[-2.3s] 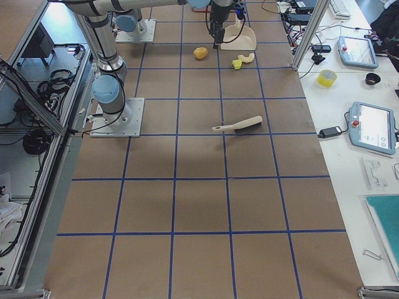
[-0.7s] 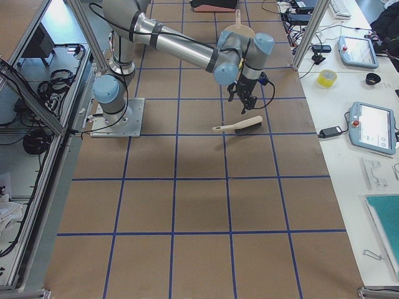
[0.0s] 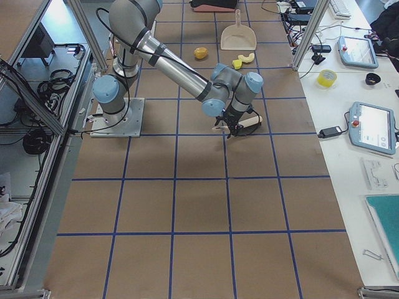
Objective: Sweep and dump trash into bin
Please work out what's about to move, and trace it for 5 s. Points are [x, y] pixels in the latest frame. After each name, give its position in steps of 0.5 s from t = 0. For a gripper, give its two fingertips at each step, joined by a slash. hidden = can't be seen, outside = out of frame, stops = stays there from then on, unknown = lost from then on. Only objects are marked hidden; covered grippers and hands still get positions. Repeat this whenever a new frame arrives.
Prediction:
cream hand brush with black bristles: [241, 125] [241, 125] [241, 125] [240, 123] [239, 119] [241, 104] [239, 90] [234, 76] [230, 63] stops
robot's left gripper: [225, 0]/[237, 1] [232, 9]/[245, 9] [233, 16]/[246, 15] [234, 20]/[247, 19] [236, 22]/[245, 21] [239, 23]/[243, 23] [239, 21]/[244, 20] [239, 24]/[244, 23] [239, 27]/[244, 26] [240, 27]/[245, 26] [241, 23]/[246, 23]
robot's right gripper: [216, 126]/[227, 138] [214, 125]/[223, 137] [213, 126]/[221, 136] [216, 129]/[220, 133] [218, 128]/[221, 132] [220, 112]/[223, 115] [215, 85]/[216, 88] [208, 67]/[207, 70] [207, 53]/[206, 56] [207, 51]/[205, 53] [209, 50]/[208, 53]

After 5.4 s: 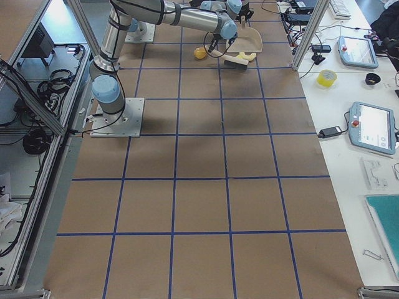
cream hand brush with black bristles: [232, 60] [239, 56] [242, 49] [241, 42] [240, 39] [236, 45] [226, 51] [204, 57] [190, 56] [187, 56] [187, 55]
beige dustpan: [244, 39] [245, 39] [244, 39] [244, 39] [244, 39] [243, 38] [240, 37] [233, 34] [217, 36] [210, 37] [206, 37]
yellow sponge piece: [239, 59] [242, 52] [244, 44] [244, 39] hidden hidden [243, 40] [237, 38] [222, 39] [215, 40] [211, 41]
pale curved food scrap: [248, 57] [251, 51] [252, 45] [254, 42] [254, 41] [253, 41] [250, 40] [244, 38] [228, 39] [221, 40] [217, 41]
robot's left gripper: [241, 24]/[246, 23] [241, 24]/[246, 23] [241, 23]/[246, 22] [241, 23]/[245, 22] [241, 23]/[246, 22] [241, 22]/[246, 21] [238, 23]/[243, 22] [233, 18]/[237, 18] [220, 20]/[225, 19] [208, 23]/[212, 23] [205, 24]/[210, 23]
robot's right gripper: [211, 49]/[209, 52] [216, 48]/[215, 51] [219, 41]/[218, 45] [218, 31]/[217, 35] [216, 32]/[216, 35] [217, 38]/[216, 41] [204, 42]/[203, 45] [180, 49]/[179, 51] [167, 48]/[166, 50] [163, 45]/[162, 47] [165, 45]/[163, 47]

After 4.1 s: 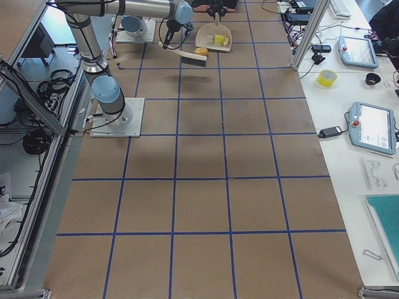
cream hand brush with black bristles: [187, 56] [187, 56] [187, 55] [190, 54] [192, 53] [201, 45] [208, 41] [212, 43] [220, 58] [232, 83] [243, 107]
orange-yellow round lump: [201, 53] [201, 53] [201, 53] [201, 52] [202, 51] [206, 42] [209, 36] [209, 37] hidden hidden hidden
robot's left gripper: [216, 21]/[221, 21] [206, 23]/[211, 23] [206, 24]/[210, 24] [206, 25]/[211, 24] [206, 24]/[211, 24] [206, 25]/[211, 24] [207, 24]/[212, 23] [209, 23]/[214, 23] [210, 23]/[215, 22] [218, 9]/[222, 9] outside
robot's right gripper: [165, 46]/[164, 49] [163, 45]/[162, 47] [165, 44]/[164, 47] [168, 44]/[167, 46] [171, 40]/[170, 43] [179, 36]/[178, 39] [186, 30]/[185, 33] [187, 35]/[186, 38] [194, 43]/[194, 46] [207, 70]/[207, 74] [219, 103]/[219, 107]

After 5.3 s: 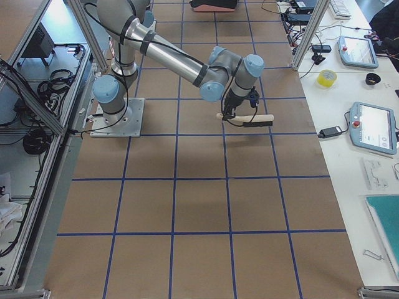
cream hand brush with black bristles: [249, 120] [249, 127] [247, 128] stops
robot's right gripper: [223, 116]/[224, 120] [224, 124]/[224, 128] [221, 122]/[221, 127] [220, 121]/[220, 126] [222, 116]/[222, 130] [226, 106]/[226, 121] [227, 80]/[227, 95] [223, 45]/[223, 57] [219, 32]/[218, 44] [221, 31]/[221, 44] [221, 32]/[222, 45]

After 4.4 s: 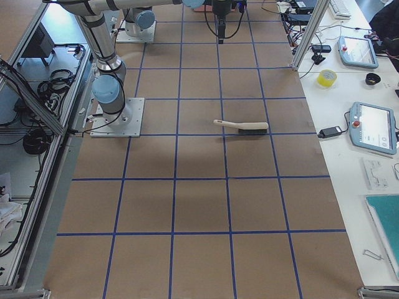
beige dustpan: hidden hidden [241, 17] [241, 21] [242, 27] [242, 33] [241, 35] stops
robot's left gripper: outside outside [238, 2]/[243, 1] [240, 18]/[244, 17] [240, 22]/[244, 21] [239, 22]/[244, 22] [237, 23]/[242, 23] [236, 24]/[240, 24] [235, 23]/[240, 22] [235, 19]/[242, 18] [236, 4]/[244, 5]

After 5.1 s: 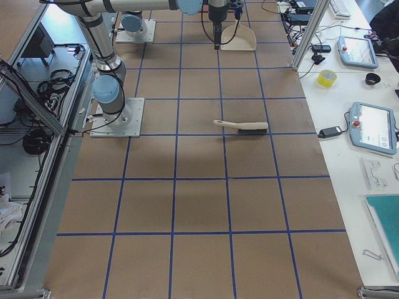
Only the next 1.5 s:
robot's left gripper: outside/[245, 1] outside outside outside

